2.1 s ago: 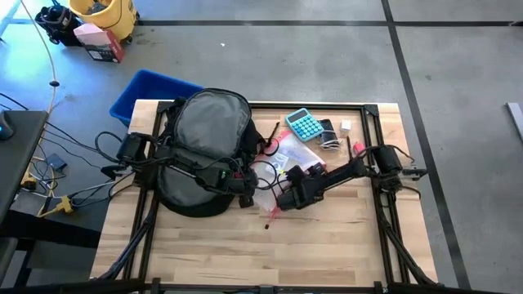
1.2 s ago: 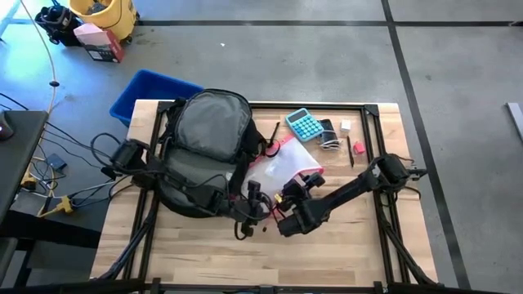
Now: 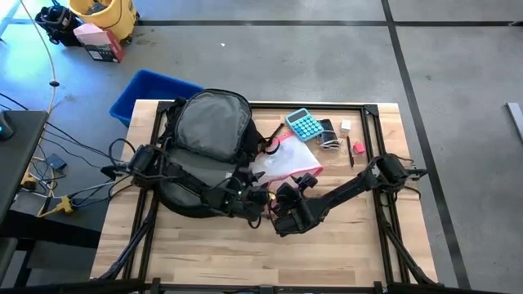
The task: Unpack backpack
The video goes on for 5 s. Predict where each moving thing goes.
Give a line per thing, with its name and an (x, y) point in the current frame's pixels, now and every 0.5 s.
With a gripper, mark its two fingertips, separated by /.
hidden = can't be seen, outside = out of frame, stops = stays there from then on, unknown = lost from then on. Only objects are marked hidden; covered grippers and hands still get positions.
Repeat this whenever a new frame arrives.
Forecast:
translucent pouch with pink zipper: (280, 165) (282, 167) (279, 171) (277, 175) (272, 174) (275, 176) (279, 178) stops
slim purple packet: (284, 165) (285, 167) (285, 170) (284, 174) (282, 171) hidden (315, 198) hidden hidden hidden hidden
small light blue packet: (273, 161) (275, 162) (273, 166) (272, 170) (268, 171) (270, 173) (272, 176) stops
robot's left gripper: (265, 172)/(268, 181) (263, 175)/(263, 176) (265, 187)/(265, 187) (266, 198)/(266, 198) (266, 202)/(266, 202) (262, 194)/(262, 195) (258, 186)/(258, 186) (258, 187)/(258, 187) (258, 188)/(258, 188) (261, 198)/(261, 199) (278, 222)/(275, 230)
robot's right gripper: (282, 187)/(291, 177) (287, 201)/(293, 189) (291, 194)/(300, 183) (294, 178)/(303, 169) (286, 160)/(293, 153) (292, 166)/(292, 166) (317, 195)/(317, 195) (357, 162)/(357, 162) (359, 146)/(359, 146) (358, 146)/(365, 144) (304, 179)/(315, 173)

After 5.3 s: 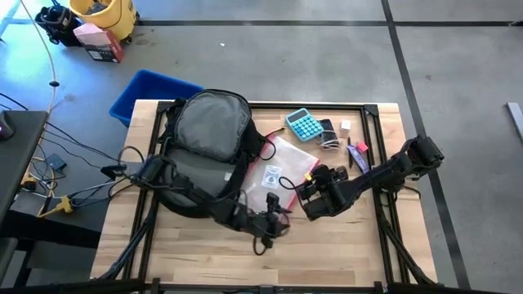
robot's left gripper: (291, 213)/(289, 225) (284, 196)/(284, 206) (271, 191)/(271, 193) (273, 197)/(273, 198) (283, 204)/(281, 213) (272, 188)/(273, 196) (277, 209)/(276, 219) (258, 191)/(258, 197) (257, 195)/(257, 195) (272, 217)/(271, 225) (269, 201)/(267, 208)

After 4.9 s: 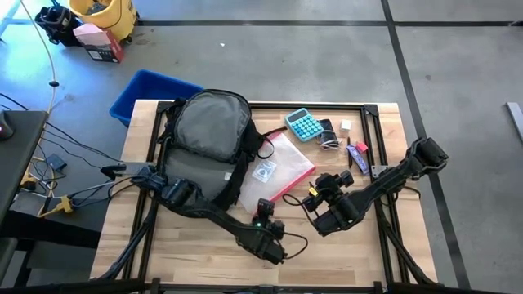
translucent pouch with pink zipper: (275, 173) (275, 173) (275, 173) (275, 173) (275, 173) (275, 173) (275, 172) (275, 180) (275, 188) (273, 191) (273, 197)
small light blue packet: (264, 171) (264, 171) (264, 171) (264, 171) (264, 171) (264, 171) (264, 171) (272, 182) (281, 194) (283, 199) (283, 206)
robot's left gripper: (270, 203)/(268, 211) (261, 190)/(260, 197) (256, 186)/(256, 187) (260, 205)/(260, 205) (262, 196)/(262, 202) (265, 195)/(265, 204) (259, 187)/(259, 187) (262, 204)/(262, 204) (268, 209)/(268, 209) (265, 214)/(265, 214) (263, 218)/(263, 218)
robot's right gripper: (311, 182)/(321, 175) (310, 182)/(321, 175) (289, 211)/(294, 200) (283, 208)/(289, 198) (294, 205)/(301, 195) (295, 204)/(303, 194) (295, 205)/(302, 195) (295, 205)/(302, 195) (283, 231)/(286, 218) (274, 204)/(280, 195) (262, 207)/(266, 196)

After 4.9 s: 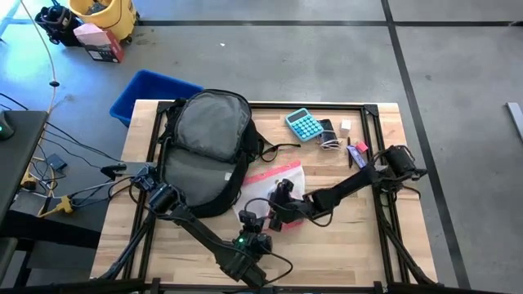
translucent pouch with pink zipper: (272, 198) (275, 195) (277, 193) (275, 189) (276, 194) (284, 205) (283, 206) (284, 206) (283, 202) (282, 196) (279, 188)
small light blue packet: (283, 206) (286, 205) (289, 204) (288, 200) (287, 204) (289, 219) (289, 219) (289, 218) (291, 214) (291, 207) (288, 196)
robot's left gripper: (263, 218)/(263, 218) (263, 217)/(263, 217) (263, 216)/(263, 216) (263, 216)/(263, 216) (262, 213)/(262, 213) (259, 210)/(259, 210) (260, 213)/(260, 213) (263, 213)/(263, 213) (264, 211)/(264, 211) (263, 213)/(263, 213) (262, 207)/(262, 207)
robot's right gripper: (261, 207)/(265, 195) (275, 213)/(278, 201) (286, 217)/(291, 205) (282, 196)/(282, 196) (283, 213)/(283, 213) (290, 231)/(290, 231) (286, 234)/(287, 232) (282, 239)/(282, 225) (295, 243)/(298, 233) (297, 221)/(301, 214) (296, 206)/(300, 200)

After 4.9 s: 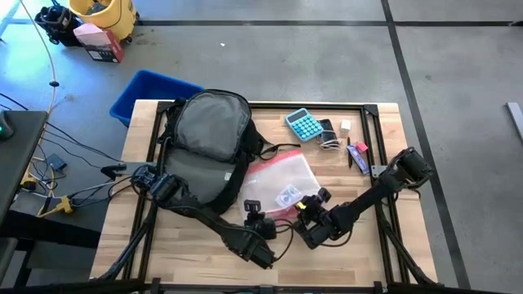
translucent pouch with pink zipper: (279, 188) (279, 188) (279, 189) (277, 188) (275, 188) (274, 194) (273, 198) stops
robot's left gripper: (264, 213)/(264, 213) (258, 179)/(258, 179) (260, 208)/(261, 212) (259, 174)/(260, 178) (267, 178)/(267, 178) (270, 198)/(270, 198) (264, 190)/(264, 190) (264, 191)/(264, 191) stops
robot's right gripper: (295, 205)/(300, 199) (302, 201)/(306, 197) (303, 198)/(306, 195) (301, 195)/(304, 193) (291, 189)/(294, 186) (289, 187)/(292, 184) (293, 193)/(296, 189) (278, 203)/(284, 192) (279, 205)/(288, 191) (296, 197)/(305, 187) (284, 201)/(292, 191)

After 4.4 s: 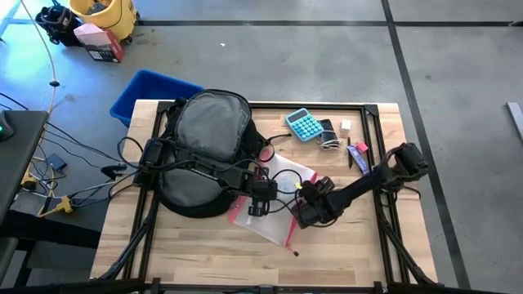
translucent pouch with pink zipper: (274, 199) (274, 200) (274, 200) (273, 200) (273, 200) (272, 199) (271, 200) (270, 201) (269, 203) (266, 205) (264, 207)
small light blue packet: (280, 198) (280, 198) (280, 198) (280, 198) (280, 198) (279, 198) (287, 197) (302, 196) (316, 195) hidden hidden
robot's left gripper: (265, 195)/(265, 195) (265, 195)/(265, 195) (265, 195)/(265, 195) (264, 195)/(264, 195) (264, 195)/(264, 195) (264, 195)/(264, 195) (263, 194)/(263, 194) (260, 190)/(260, 190) (258, 193)/(258, 193) (258, 198)/(258, 198) (254, 214)/(254, 215)
robot's right gripper: (299, 195)/(309, 185) (285, 199)/(293, 189) (282, 202)/(289, 192) (297, 200)/(305, 190) (293, 194)/(302, 184) (287, 191)/(299, 176) (288, 192)/(299, 178) (298, 201)/(306, 190) (314, 210)/(323, 199) (304, 170)/(316, 162) (300, 161)/(315, 154)

